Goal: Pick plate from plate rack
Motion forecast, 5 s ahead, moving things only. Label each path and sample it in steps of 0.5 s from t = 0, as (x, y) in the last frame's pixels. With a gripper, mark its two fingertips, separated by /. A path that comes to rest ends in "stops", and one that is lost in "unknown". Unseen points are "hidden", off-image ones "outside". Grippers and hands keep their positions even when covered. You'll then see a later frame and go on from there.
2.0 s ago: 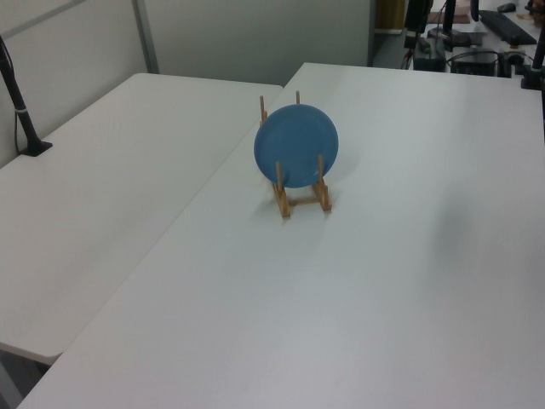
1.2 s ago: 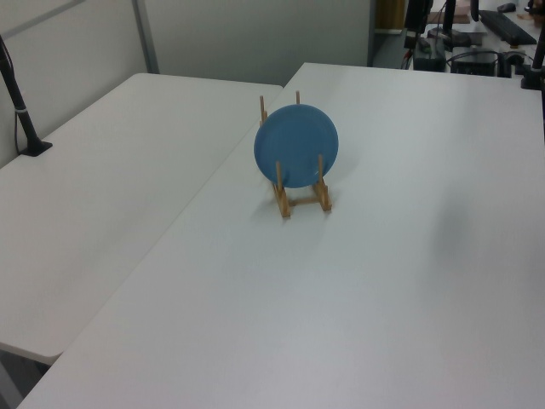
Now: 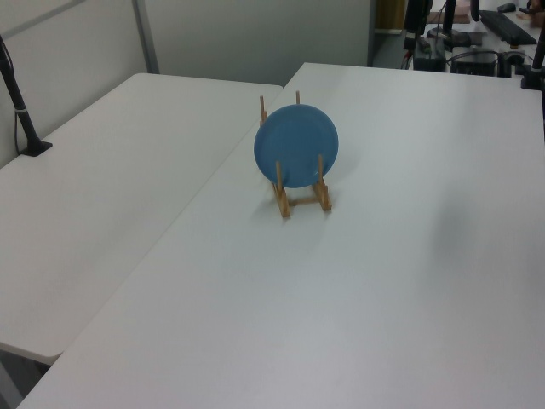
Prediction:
blue plate: (296, 146) (296, 146) (296, 146) (296, 146) (296, 146) (296, 146) (296, 146) (290, 144) (284, 138) (285, 130) (284, 146)
gripper: (418, 35)/(408, 50) (417, 36)/(409, 51) (396, 37)/(393, 53) (343, 55)/(325, 73) (323, 95)/(304, 112) (316, 104)/(302, 117) (310, 104)/(301, 114) (308, 106)/(303, 111) (307, 104)/(304, 107) (308, 83)/(305, 86) (323, 74)/(320, 77)

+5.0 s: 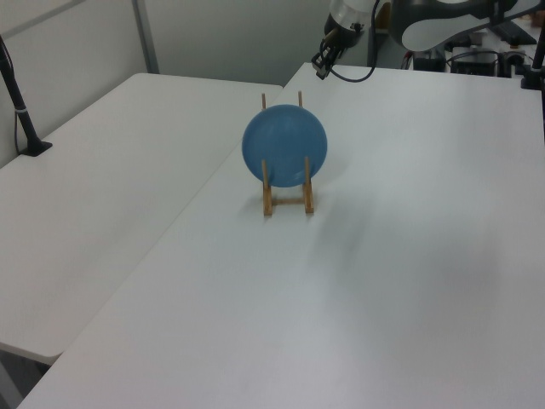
blue plate: (284, 146) (284, 146) (284, 146) (285, 145) (283, 142) (280, 127) (303, 115) (376, 117) (415, 134) (407, 163) (409, 171)
gripper: (322, 75)/(319, 77) (328, 72)/(316, 83) (324, 92)/(307, 107) (319, 108)/(305, 121) (312, 115)/(309, 118) (310, 106)/(308, 108) (327, 93)/(325, 94) (396, 85)/(395, 86) (429, 104)/(429, 105) (421, 136)/(421, 137) (415, 139)/(412, 147)

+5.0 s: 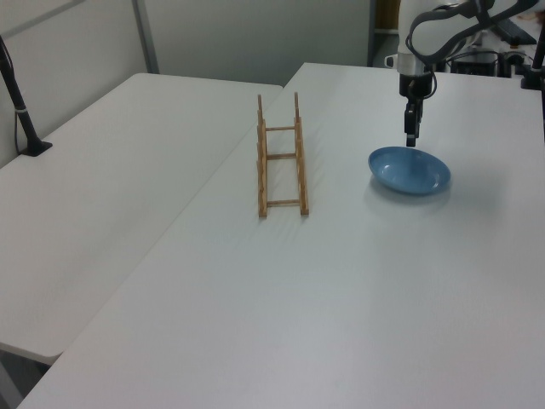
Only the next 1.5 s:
gripper: (415, 140)/(412, 147) (412, 105)/(399, 116) (422, 50)/(401, 60) (422, 45)/(402, 55)

